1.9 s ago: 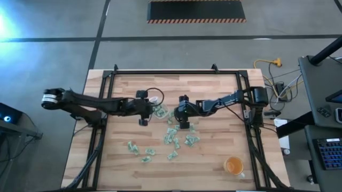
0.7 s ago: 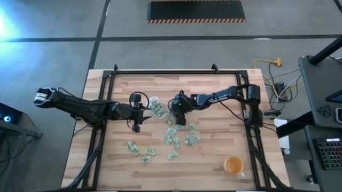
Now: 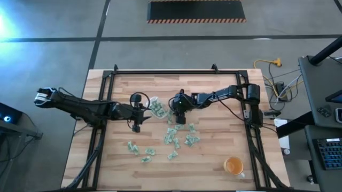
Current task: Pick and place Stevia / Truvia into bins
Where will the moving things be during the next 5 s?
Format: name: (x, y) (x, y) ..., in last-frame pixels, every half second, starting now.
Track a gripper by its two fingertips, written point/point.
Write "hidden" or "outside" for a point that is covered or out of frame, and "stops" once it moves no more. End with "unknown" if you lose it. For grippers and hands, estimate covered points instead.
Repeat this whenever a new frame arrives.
green sweetener packet: (172, 114) (172, 114) (172, 113) (172, 113) (173, 113) hidden (169, 103) (164, 106) (160, 106) stops
robot's right gripper: (173, 113)/(174, 108) (173, 112)/(173, 109) (174, 112)/(174, 108) (171, 111)/(171, 108) (171, 112)/(172, 109) (175, 112)/(175, 112) (173, 101)/(173, 101) (164, 104)/(164, 104) (160, 107)/(160, 107) (161, 107)/(161, 106) (160, 108)/(160, 103)

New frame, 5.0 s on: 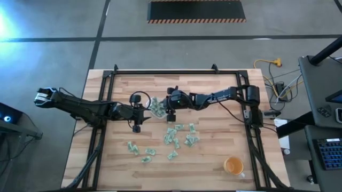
green sweetener packet: (135, 150) (135, 150) (135, 150) (135, 150) hidden hidden hidden (157, 100) (160, 105) hidden (159, 108)
robot's left gripper: (151, 110)/(151, 116) (148, 111)/(148, 117) (140, 131)/(139, 136) (138, 149)/(136, 154) (139, 151)/(138, 154) (144, 142)/(144, 142) (150, 113)/(150, 113) (156, 99)/(156, 99) (160, 102)/(160, 103) (162, 106)/(162, 107) (162, 103)/(162, 108)
robot's right gripper: (160, 108)/(160, 103) (164, 107)/(164, 103) (177, 115)/(176, 112) (179, 120)/(178, 117) stops

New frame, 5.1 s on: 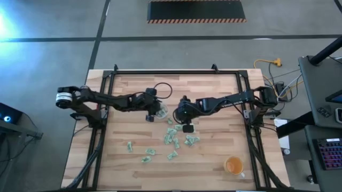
green sweetener packet: (179, 127) (179, 127) (179, 127) (179, 127) (178, 126) (173, 121) (169, 116) hidden hidden hidden (157, 107)
robot's left gripper: (162, 102)/(161, 107) (153, 107)/(153, 113) (149, 112)/(149, 119) (148, 113)/(147, 120) (148, 113)/(147, 120) (147, 113)/(147, 120) (147, 113)/(147, 120) (147, 113)/(147, 120) (147, 113)/(146, 120) (147, 113)/(146, 120) (144, 121)/(142, 127)
robot's right gripper: (179, 120)/(178, 118) (175, 121)/(175, 118) (181, 128)/(181, 123) (181, 129)/(180, 124) (181, 129)/(180, 124) (182, 126)/(181, 125) (168, 114)/(168, 114) (157, 104)/(157, 104) (158, 107)/(158, 107) (159, 110)/(159, 106) (167, 114)/(166, 109)

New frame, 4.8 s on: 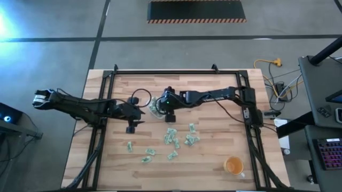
green sweetener packet: (130, 146) (130, 146) hidden hidden hidden hidden hidden hidden hidden (142, 131) (151, 115)
robot's left gripper: (145, 114)/(144, 121) (138, 130)/(136, 137) (131, 143)/(129, 150) (132, 146)/(130, 153) (137, 141)/(135, 148) (139, 137)/(137, 144) (137, 137)/(136, 143) (137, 137)/(136, 144) (136, 140)/(136, 143) (141, 135)/(140, 137) (150, 113)/(150, 115)
robot's right gripper: (162, 110)/(162, 105) (173, 122)/(172, 117) (177, 125)/(177, 120) stops

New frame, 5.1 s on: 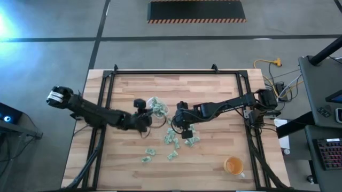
green sweetener packet: (153, 111) (154, 107) (154, 102) stops
robot's left gripper: (152, 109)/(152, 111) (154, 103)/(154, 105) (153, 99)/(153, 106) (150, 100)/(151, 108) (148, 102)/(149, 110) stops
robot's right gripper: (176, 124)/(176, 122) (176, 124)/(176, 122) (178, 124)/(177, 122) (189, 128)/(189, 126) (192, 131)/(192, 128) (192, 132)/(193, 125) (192, 131)/(193, 125) (193, 129)/(193, 127) (191, 129)/(191, 128) (191, 130)/(192, 124) (192, 130)/(194, 124)

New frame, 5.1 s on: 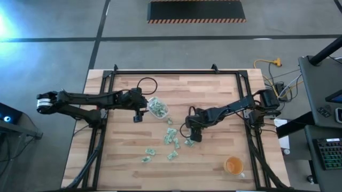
green sweetener packet: hidden hidden hidden (170, 114) (164, 109) (161, 109) stops
robot's left gripper: (148, 103)/(149, 110) (148, 103)/(149, 110) (148, 103)/(149, 110) (148, 103)/(149, 110) (148, 103)/(148, 110) (147, 103)/(148, 110) (147, 103)/(148, 110) (147, 107)/(147, 115) (148, 122)/(146, 129) (147, 144)/(143, 151) (149, 148)/(147, 155)
robot's right gripper: (193, 130)/(194, 125) (193, 127)/(193, 127) (189, 123)/(189, 123) (169, 111)/(169, 111) (165, 108)/(165, 108) (163, 110)/(163, 110) (164, 111)/(164, 110) (170, 110)/(170, 105) (180, 120)/(180, 117) stops

